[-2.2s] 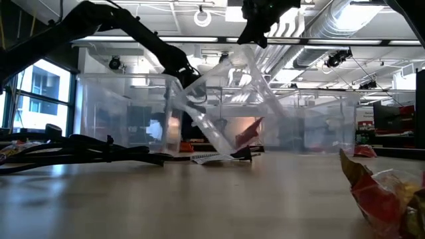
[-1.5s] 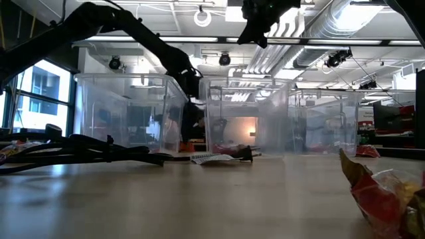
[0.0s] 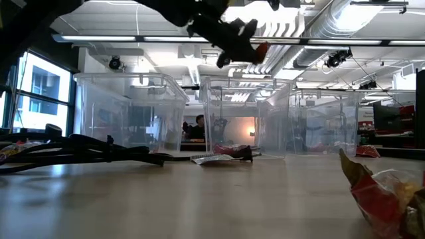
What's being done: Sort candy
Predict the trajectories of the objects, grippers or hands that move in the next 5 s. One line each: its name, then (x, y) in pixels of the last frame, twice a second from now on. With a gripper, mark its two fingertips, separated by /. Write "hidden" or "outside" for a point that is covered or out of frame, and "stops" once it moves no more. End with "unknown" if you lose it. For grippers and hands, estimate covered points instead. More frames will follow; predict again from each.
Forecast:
clear plastic bin: (130, 114) (130, 114) (130, 114) (130, 114) (130, 114) (130, 114) (130, 114) (130, 114) (130, 114) (122, 114) (112, 114)
clear plastic bin: (246, 117) (246, 117) (246, 117) (246, 117) (246, 117) (246, 117) (246, 117) (246, 117) (244, 117) (222, 117) (210, 116)
clear plastic bin: (320, 121) (320, 121) (320, 121) (320, 121) (320, 121) (320, 121) (320, 121) (320, 121) (317, 121) (302, 121) (294, 120)
red candy packet: (230, 150) (230, 150) (230, 150) (230, 150) (230, 150) (230, 150) (230, 150) (230, 150) (229, 150) (205, 150) (192, 151)
orange candy packet: (262, 52) (285, 119) (296, 147) (297, 148) (297, 148) (297, 148) (297, 148) (297, 148) (294, 148) (283, 149) (275, 150)
robot's left gripper: (258, 62)/(259, 61) (281, 77)/(289, 70) (242, 58)/(248, 50) (187, 56)/(197, 50) (154, 47)/(163, 41) (143, 34)/(150, 27) (151, 33)/(158, 26) (157, 28)/(164, 19) (157, 27)/(164, 18) (156, 29)/(163, 21) (154, 34)/(160, 26)
robot's right gripper: outside outside (248, 2)/(248, 2) (243, 6)/(243, 6) (285, 57)/(286, 57) (331, 86)/(337, 85) (338, 88)/(338, 88) (335, 104)/(335, 104) (331, 110)/(331, 110) (317, 106)/(317, 106) (317, 111)/(317, 111)

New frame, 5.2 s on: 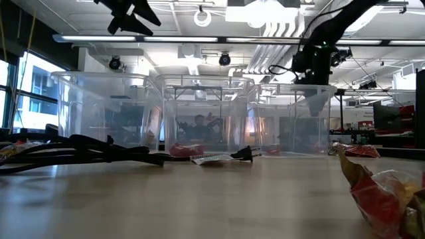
orange candy packet: (317, 148) (317, 148) (317, 148) (303, 105) (289, 87) (294, 147) (292, 147) (291, 147) stops
orange and silver candy packet: hidden hidden hidden (320, 148) (320, 148) (320, 148) (320, 148) (320, 148) (320, 148) (319, 144) (317, 136)
red candy packet: (365, 151) (365, 151) (365, 151) (375, 152) stops
robot's right gripper: (313, 117)/(316, 117) (309, 143)/(323, 144) (318, 154)/(322, 154) (297, 95)/(298, 95) (276, 77)/(277, 78) (280, 77)/(292, 81) (318, 113)/(332, 115) (313, 135)/(328, 136) (327, 147)/(337, 146) (332, 137)/(340, 136) (334, 153)/(343, 152)

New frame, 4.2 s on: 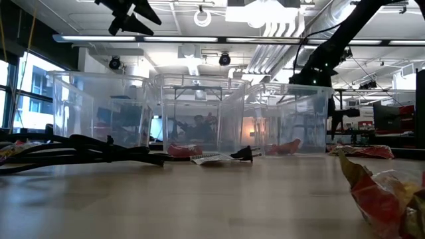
orange and silver candy packet: (320, 148) (318, 141) (316, 133) (313, 126) (286, 87) (276, 100) (278, 149) stops
gold candy packet: (343, 150) (343, 150) (343, 150) (343, 150) (343, 150) (343, 150) (343, 150) (343, 150) (343, 150) (340, 147) (280, 90)
robot's left gripper: (154, 34)/(161, 25) (153, 37)/(159, 29) (151, 39)/(157, 32) (152, 38)/(157, 31) (151, 38)/(158, 30) (151, 38)/(158, 30) (152, 40)/(159, 32) (159, 42)/(166, 33) (163, 14)/(166, 2) (162, 13)/(166, 1) outside
robot's right gripper: (324, 141)/(333, 141) (332, 141)/(341, 139) (335, 154)/(341, 152) (318, 124)/(319, 124) (280, 65)/(280, 65) (275, 77)/(278, 81) (285, 55)/(295, 60) (331, 114)/(346, 116) (353, 149)/(367, 152) (341, 144)/(342, 144) (300, 67)/(300, 67)

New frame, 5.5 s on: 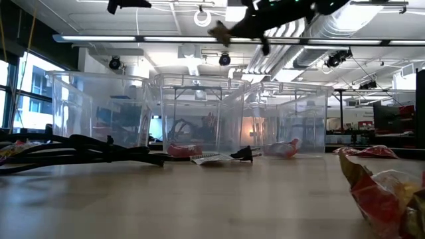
gold candy packet: (220, 33) (170, 33) (179, 35) (173, 33) (158, 44) (94, 86) hidden hidden hidden hidden hidden
robot's left gripper: (152, 6)/outside (159, 43)/(166, 31) (163, 30)/(169, 18) (175, 40)/(181, 29) (160, 43)/(160, 43) (95, 82)/(96, 82) (106, 92)/(116, 91) (103, 87)/(116, 86) (103, 89)/(116, 86) (105, 88)/(118, 85) (105, 84)/(117, 80)
robot's right gripper: (228, 34)/(228, 34) (178, 33)/(178, 33) (182, 33)/(182, 33) (177, 26)/(177, 26) (187, 25)/(190, 31) (201, 36)/(207, 44) (242, 46)/(248, 50) (314, 93)/(326, 93) (332, 132)/(346, 131) (346, 152)/(358, 150) (351, 158)/(352, 157)

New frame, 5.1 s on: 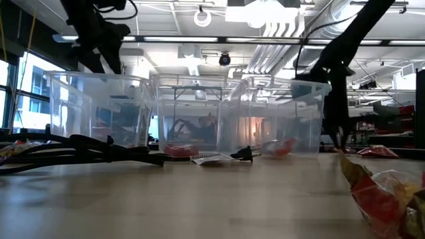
red candy packet: (344, 151) (300, 94) (232, 61) (203, 99) (203, 151) stops
red candy packet: (377, 152) (377, 152) (377, 152) (377, 152) (377, 152) (377, 152) (377, 153) (358, 129) (318, 98) (252, 113) (186, 127)
robot's left gripper: (107, 80)/(119, 76) (119, 53)/(129, 44) (133, 49)/(143, 39) (142, 54)/(152, 43) (142, 55)/(152, 44) (142, 54)/(152, 45) (144, 53)/(153, 42) (145, 53)/(153, 42) (151, 45)/(159, 33) (163, 23)/(168, 9) (163, 13)/outside
robot's right gripper: (340, 151)/(341, 151) (302, 94)/(302, 94) (225, 52)/(225, 52) (201, 50)/(205, 58) (257, 56)/(260, 61) (343, 86)/(358, 84) (372, 144)/(394, 144) (377, 156)/(387, 156) (311, 81)/(312, 81) (221, 54)/(222, 54) (186, 61)/(190, 67)

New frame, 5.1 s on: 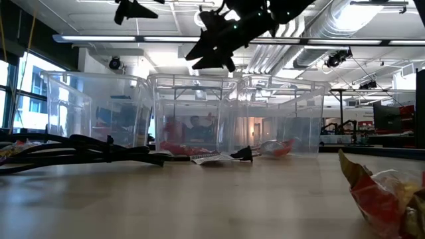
clear plastic bin: (98, 113) (98, 113) (101, 113) (119, 112) (146, 116) (151, 116) (151, 116) (150, 115) (149, 112) (151, 112) (154, 115)
clear plastic bin: (195, 116) (195, 116) (197, 116) (214, 116) (242, 117) (248, 117) stops
clear plastic bin: (279, 116) (279, 116) (281, 116) (298, 116) (333, 117) (340, 117) stops
red candy packet: (177, 149) (177, 149) (179, 149) (194, 149) (223, 149) (228, 149) stops
orange candy packet: (267, 149) (267, 149) (269, 149) (285, 148) (314, 149) (320, 149) stops
orange candy packet: (283, 149) (283, 149) (285, 149) (301, 149) (333, 149) (339, 149) stops
orange and silver candy packet: (272, 147) (272, 147) (275, 147) (290, 147) (321, 148) (327, 148) stops
red candy packet: (200, 151) (200, 151) (202, 151) (218, 152) (251, 153) (258, 153) stops
red candy packet: (173, 130) (177, 147) (179, 147) (194, 147) (222, 148) (227, 148) stops
robot's left gripper: (159, 16)/(165, 3) (114, 70)/(122, 68) (137, 108)/(137, 108) (167, 125)/(167, 125) (191, 123)/(191, 123) (152, 80)/(153, 80) (66, 93)/(71, 94) (34, 132)/(39, 137) (38, 136)/(48, 143) (57, 119)/(68, 124) (38, 130)/(48, 137)
robot's right gripper: (187, 60)/(192, 68) (206, 46)/(211, 53) (229, 27)/(233, 35) (257, 8)/(262, 16) (269, 4)/(274, 11) (265, 7)/(271, 14) (252, 26)/(257, 34) (251, 24)/(255, 32) stops

